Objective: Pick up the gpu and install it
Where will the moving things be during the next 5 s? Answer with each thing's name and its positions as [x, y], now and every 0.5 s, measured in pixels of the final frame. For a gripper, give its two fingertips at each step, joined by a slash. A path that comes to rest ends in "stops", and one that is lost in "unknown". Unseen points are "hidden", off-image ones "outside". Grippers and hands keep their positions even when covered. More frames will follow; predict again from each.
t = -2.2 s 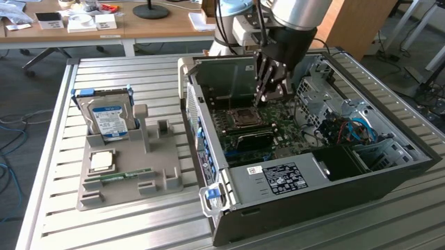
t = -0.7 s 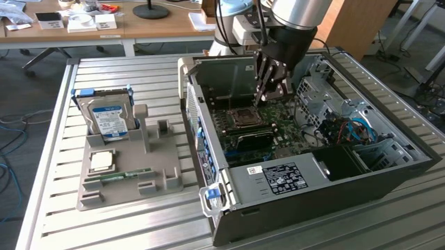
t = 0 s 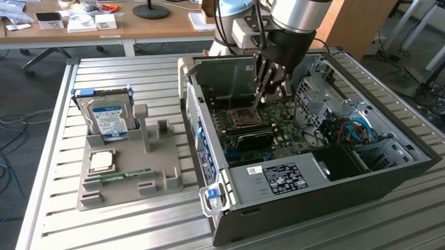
gripper: [260, 105]/[260, 106] [259, 107]/[260, 107] [259, 109]/[259, 109] [258, 111]/[258, 112] [258, 111]/[258, 111] [257, 111]/[257, 112] [256, 113]/[256, 113] [256, 114]/[256, 114] [255, 117]/[255, 117] stops

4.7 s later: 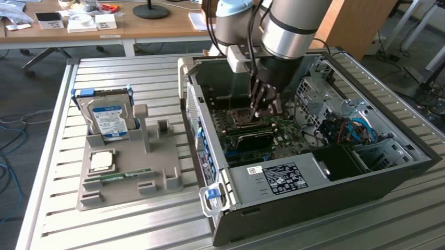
gripper: [255, 118]/[255, 118] [254, 120]/[254, 121] [254, 121]/[254, 121] [254, 122]/[254, 122] [254, 123]/[254, 123] [254, 124]/[254, 124] [254, 125]/[254, 125] stops

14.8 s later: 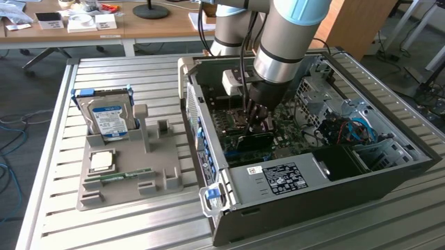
gripper: [250, 132]/[250, 132] [250, 132]/[250, 132] [250, 131]/[250, 132] [251, 128]/[251, 128] [252, 124]/[252, 124] [253, 119]/[253, 119] [254, 116]/[254, 116] [255, 112]/[255, 112] [256, 109]/[256, 110] stops

